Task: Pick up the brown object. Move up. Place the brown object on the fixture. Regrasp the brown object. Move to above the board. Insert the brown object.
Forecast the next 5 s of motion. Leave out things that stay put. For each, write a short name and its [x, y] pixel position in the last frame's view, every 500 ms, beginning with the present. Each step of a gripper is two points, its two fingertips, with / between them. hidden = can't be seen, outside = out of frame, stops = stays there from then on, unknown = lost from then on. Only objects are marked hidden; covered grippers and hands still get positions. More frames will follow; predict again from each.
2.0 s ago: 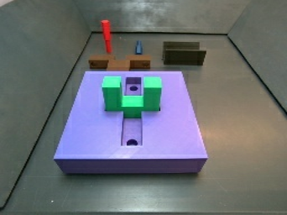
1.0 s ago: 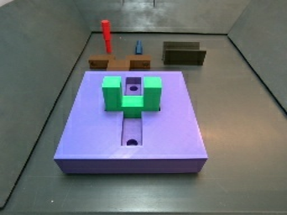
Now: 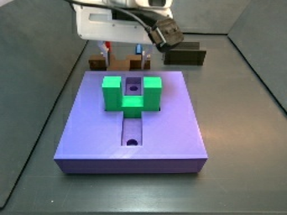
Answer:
brown T-shaped block: [119, 63] [119, 63] [119, 63] [119, 63] [120, 63] [120, 63] [120, 63] [120, 62] [126, 53] [134, 43] [149, 35]
gripper: [141, 67]/[109, 65] [134, 67]/[102, 64] [133, 72]/[103, 70] [132, 78]/[103, 76] [127, 79]/[108, 77] [126, 78]/[112, 77] [125, 78]/[112, 77] [126, 76]/[113, 75] [125, 59]/[111, 59] [137, 54]/[123, 53] [156, 44]/[141, 44]

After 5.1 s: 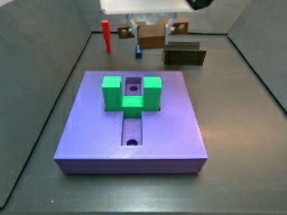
brown T-shaped block: [152, 34] [166, 30] [172, 32] [179, 38] [185, 36] [191, 36] [193, 40] [191, 43] [190, 44] stops
gripper: [159, 42]/[144, 43] [174, 38]/[158, 39] [180, 39]/[164, 40] [191, 40]/[176, 39] [198, 34]/[183, 34] [204, 35]/[190, 35] [206, 38]/[193, 39] [204, 42]/[191, 42] [202, 43]/[189, 43] [209, 43]/[180, 44] [214, 32]/[184, 32]

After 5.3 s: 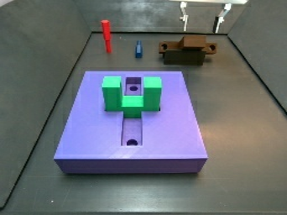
gripper: [215, 31]/[185, 30] [214, 30]/[185, 28] [214, 29]/[184, 27] [212, 31]/[182, 29] [212, 32]/[182, 30] [212, 37]/[183, 38] [210, 45]/[182, 45] [208, 44]/[180, 44] [207, 45]/[179, 45] [200, 43]/[187, 44] [202, 42]/[190, 42]

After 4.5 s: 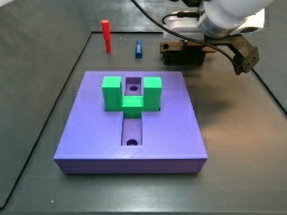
brown T-shaped block: [191, 45] [193, 43] [194, 44] [204, 14] hidden hidden hidden [146, 0] [145, 0] [142, 11] [138, 26]
gripper: [200, 43]/[187, 44] [202, 42]/[190, 42] [202, 42]/[190, 43] [213, 8]/[199, 8] outside outside outside outside outside outside outside

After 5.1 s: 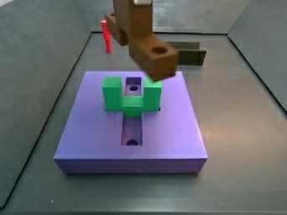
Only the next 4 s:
brown T-shaped block: [137, 30] [134, 44] [133, 61] [129, 79] [130, 88] [131, 97] [132, 105] [131, 106] [132, 112]
gripper: outside [131, 16]/[129, 9] [131, 38]/[129, 28] [128, 57]/[128, 45] [132, 70]/[132, 58] [133, 81]/[134, 68] [132, 82]/[133, 69] [131, 84]/[132, 71] [132, 92]/[133, 79]

